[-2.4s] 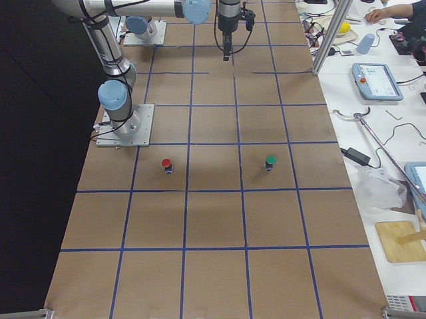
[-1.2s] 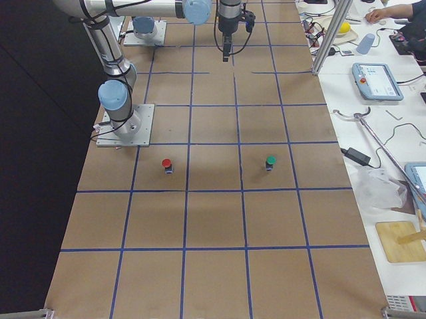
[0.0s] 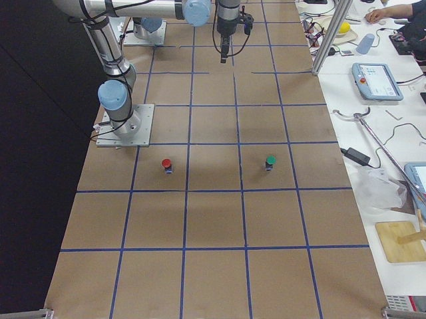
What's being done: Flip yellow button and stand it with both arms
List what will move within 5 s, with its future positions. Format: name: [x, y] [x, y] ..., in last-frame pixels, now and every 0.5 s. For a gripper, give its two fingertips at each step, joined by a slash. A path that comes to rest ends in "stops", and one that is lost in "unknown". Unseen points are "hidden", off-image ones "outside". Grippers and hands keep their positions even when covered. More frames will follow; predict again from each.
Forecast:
robot's left gripper: [224, 4]/[216, 9] [225, 8]/[215, 11] [222, 10]/[213, 12] [220, 11]/[217, 12] [222, 10]/[219, 11] [217, 16]/[215, 16] [217, 17]/[216, 14] [221, 12]/[221, 7] [224, 9]/[226, 2] stops
robot's right gripper: [223, 50]/[223, 63] [222, 51]/[222, 64] [222, 51]/[222, 65] [223, 52]/[222, 66] [223, 52]/[223, 66] [232, 50]/[229, 64] [243, 38]/[232, 54] [250, 26]/[234, 38] [245, 16]/[228, 26] [245, 8]/[228, 17] [245, 6]/[227, 15]

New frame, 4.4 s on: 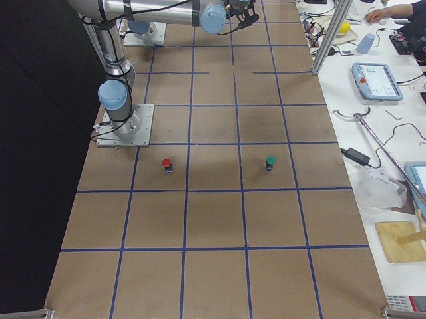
robot's left gripper: [226, 7]/[227, 1] [226, 7]/[227, 1] [226, 6]/outside [227, 4]/outside [227, 4]/outside [227, 4]/outside [226, 5]/outside [224, 11]/outside [221, 19]/[223, 7] [223, 20]/[223, 15] [224, 14]/[221, 16]
robot's right gripper: [245, 8]/[227, 18] [245, 6]/[227, 15] [243, 10]/[225, 17] [242, 8]/[224, 15] [241, 6]/[225, 12] [237, 8]/[228, 11] [237, 8]/[229, 11] [240, 13]/[232, 16] [242, 38]/[234, 42] [234, 59]/[229, 65] [233, 75]/[229, 82]

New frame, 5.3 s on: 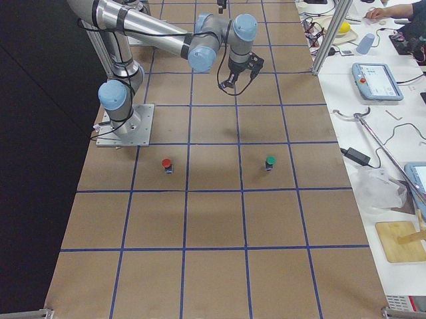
yellow push button: [224, 85] [228, 110] [230, 133] [230, 150] [229, 157] [227, 160] [227, 161] [226, 161] stops
robot's left gripper: [224, 8]/[221, 14] outside/[223, 1] outside stops
robot's right gripper: [235, 85]/[232, 92] [238, 104]/[237, 112] [240, 130]/[242, 138] [238, 143]/[240, 150] [233, 149]/[234, 156] [233, 152]/[234, 159] [231, 152]/[233, 160] [229, 153]/[232, 160] [225, 155]/[228, 163] [223, 152]/[227, 167] [231, 148]/[233, 166]

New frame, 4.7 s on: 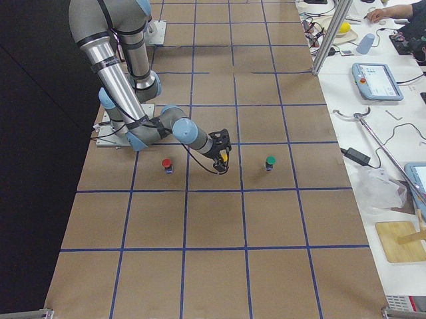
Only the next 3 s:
robot's right gripper: [225, 150]/[228, 168] [237, 141]/[239, 160] [245, 113]/[243, 130] [236, 70]/[232, 84] [222, 52]/[220, 65] stops

